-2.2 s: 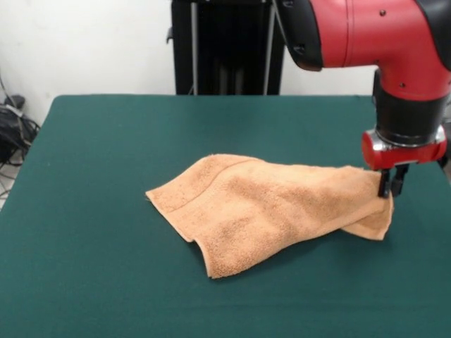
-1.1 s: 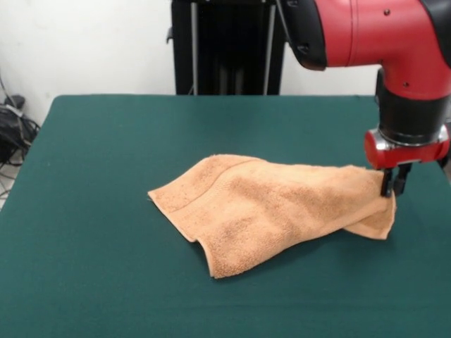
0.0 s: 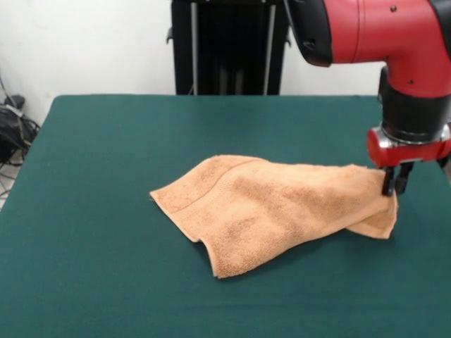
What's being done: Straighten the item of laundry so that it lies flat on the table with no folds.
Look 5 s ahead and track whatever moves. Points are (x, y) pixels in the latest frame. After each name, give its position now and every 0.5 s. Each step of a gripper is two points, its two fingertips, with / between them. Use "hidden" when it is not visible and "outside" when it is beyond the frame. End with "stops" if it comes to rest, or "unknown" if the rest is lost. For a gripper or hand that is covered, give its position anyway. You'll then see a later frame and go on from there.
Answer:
gripper: (396, 195)/(396, 195) (397, 196)/(397, 196) (399, 198)/(399, 198) (399, 199)/(399, 199) (402, 199)/(397, 200) (414, 197)/(387, 201) (414, 197)/(387, 200) (409, 183)/(380, 186) (362, 189)/(332, 190) (316, 196)/(286, 195) (319, 201)/(288, 201)

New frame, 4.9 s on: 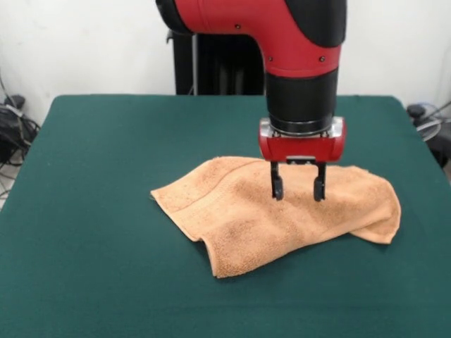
gripper: (316, 199)/(286, 199) (323, 203)/(294, 204) (316, 200)/(288, 201) (305, 195)/(278, 197) (309, 194)/(281, 195) (309, 180)/(280, 182) (302, 173)/(272, 175) (278, 166)/(249, 168) (267, 151)/(240, 152) (276, 143)/(249, 145) (274, 141)/(247, 143)

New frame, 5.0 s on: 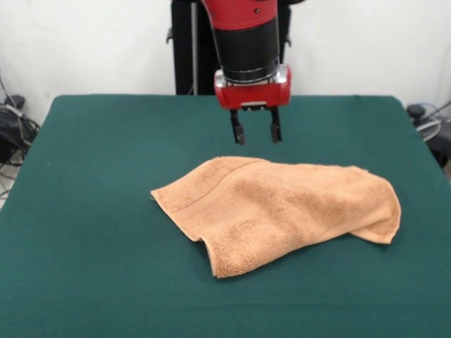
gripper: (275, 140)/(248, 143) (269, 145)/(243, 147) (273, 149)/(248, 152) (275, 150)/(250, 152) (281, 148)/(256, 151) (282, 147)/(257, 150) (280, 142)/(255, 145) (274, 138)/(248, 141) (272, 137)/(246, 140) stops

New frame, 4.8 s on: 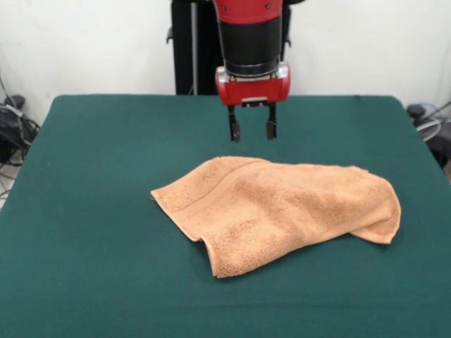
gripper: (270, 137)/(244, 140) (273, 141)/(249, 144) (277, 146)/(255, 150) (281, 149)/(259, 153) (279, 150)/(258, 153) (278, 152)/(257, 155) (278, 152)/(257, 155) (278, 151)/(257, 155) (271, 148)/(249, 151) (266, 135)/(242, 138) (272, 139)/(247, 142)

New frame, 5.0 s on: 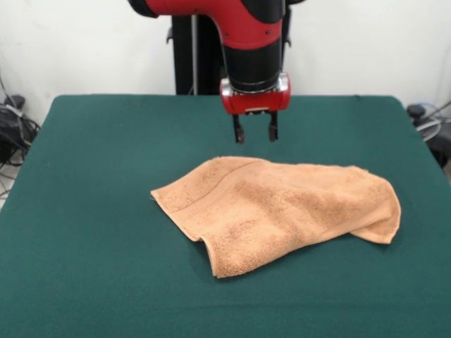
gripper: (272, 139)/(247, 142) (272, 145)/(248, 148) (271, 146)/(247, 149) (274, 148)/(251, 151) (272, 152)/(249, 154) (268, 159)/(245, 162) (261, 154)/(237, 157) (249, 158)/(224, 161) (248, 160)/(224, 163) (248, 163)/(225, 166) (219, 158)/(196, 161)

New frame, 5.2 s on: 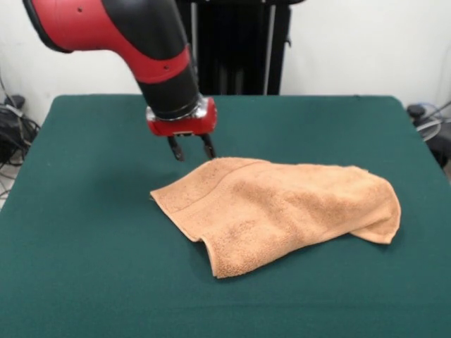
gripper: (207, 157)/(185, 159) (192, 155)/(170, 156) (199, 155)/(176, 157) (204, 157)/(182, 159) (213, 166)/(191, 169) (215, 169)/(194, 171) (215, 169)/(194, 171) (217, 171)/(195, 173) (218, 171)/(196, 173) (218, 171)/(196, 173) (213, 172)/(196, 174)

